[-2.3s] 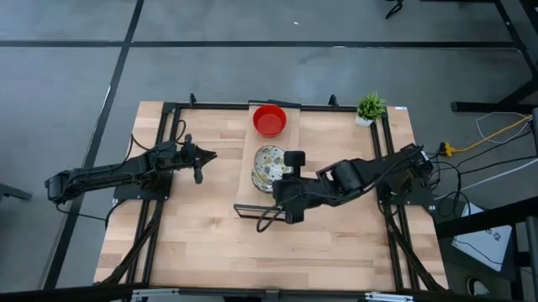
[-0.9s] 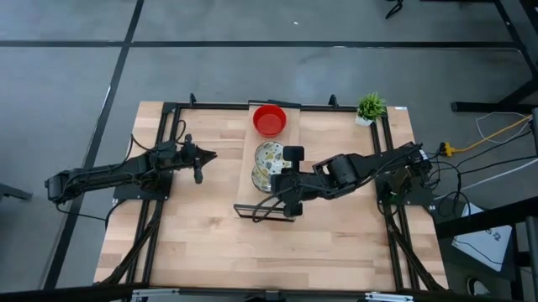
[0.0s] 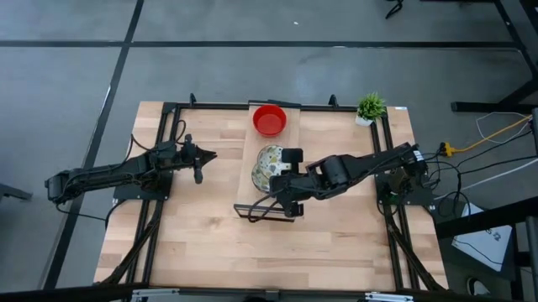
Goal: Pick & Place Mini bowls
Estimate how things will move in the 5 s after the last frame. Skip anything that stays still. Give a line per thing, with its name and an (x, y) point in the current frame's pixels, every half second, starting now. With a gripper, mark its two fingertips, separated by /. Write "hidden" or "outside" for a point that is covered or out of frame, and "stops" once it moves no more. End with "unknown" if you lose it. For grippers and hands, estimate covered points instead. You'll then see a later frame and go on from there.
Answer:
robot's right gripper: (276, 179)/(276, 178) (275, 184)/(275, 183) (275, 186)/(275, 185) (274, 187)/(274, 184) (272, 185)/(272, 182) (272, 183)/(272, 180) (271, 184)/(271, 182) (271, 185)/(271, 183) stops

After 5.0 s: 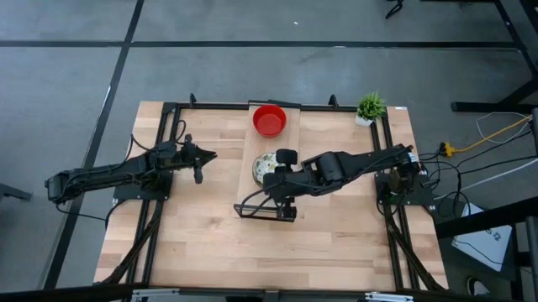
robot's right gripper: (269, 188)/(269, 179) (290, 190)/(291, 183) (316, 194)/(316, 194) (332, 204)/(332, 204) (339, 200)/(339, 200) (341, 188)/(341, 188) (334, 178)/(334, 178) (331, 171)/(331, 171) stops

